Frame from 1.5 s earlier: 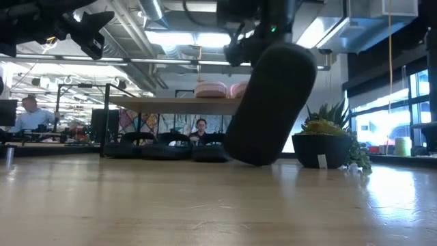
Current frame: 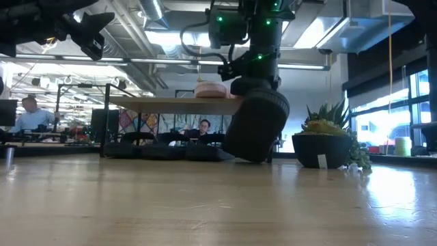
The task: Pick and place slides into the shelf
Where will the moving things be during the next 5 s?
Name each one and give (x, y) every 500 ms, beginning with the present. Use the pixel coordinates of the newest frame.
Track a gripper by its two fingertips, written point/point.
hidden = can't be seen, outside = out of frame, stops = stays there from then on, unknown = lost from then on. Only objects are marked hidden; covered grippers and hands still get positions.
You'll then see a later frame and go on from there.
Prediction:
black slide sandal: (255, 123) (255, 136) (254, 148) (254, 151) (254, 151) (254, 151) (254, 151) (253, 151) (253, 151) (251, 150) (248, 149)
robot's left gripper: (112, 14)/outside (112, 14)/outside (106, 11)/outside (114, 39)/(100, 24) (125, 88)/(115, 75) (157, 104)/(147, 93) (221, 106)/(216, 95) (260, 136)/(261, 128) (251, 146)/(256, 143) (248, 146)/(253, 143) (241, 145)/(247, 144)
robot's right gripper: (255, 126)/(256, 125) (255, 128)/(258, 126) (250, 87)/(254, 89) outside outside outside outside outside outside outside outside

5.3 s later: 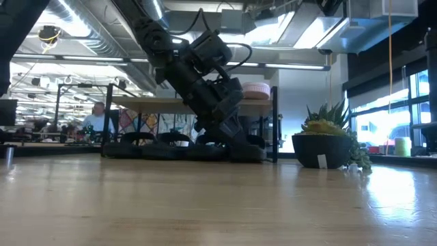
robot's left gripper: (239, 145)/(245, 143) (238, 144)/(245, 143) (248, 108)/(253, 101) (216, 12)/outside outside outside (107, 1)/outside (115, 27)/(109, 14) (119, 46)/(114, 34) (120, 50)/(114, 38) (120, 50)/(114, 38)
robot's right gripper: outside outside outside outside outside outside outside/(347, 4) outside/(359, 9) outside/(357, 15) (373, 4)/(357, 20) (369, 18)/(354, 34)

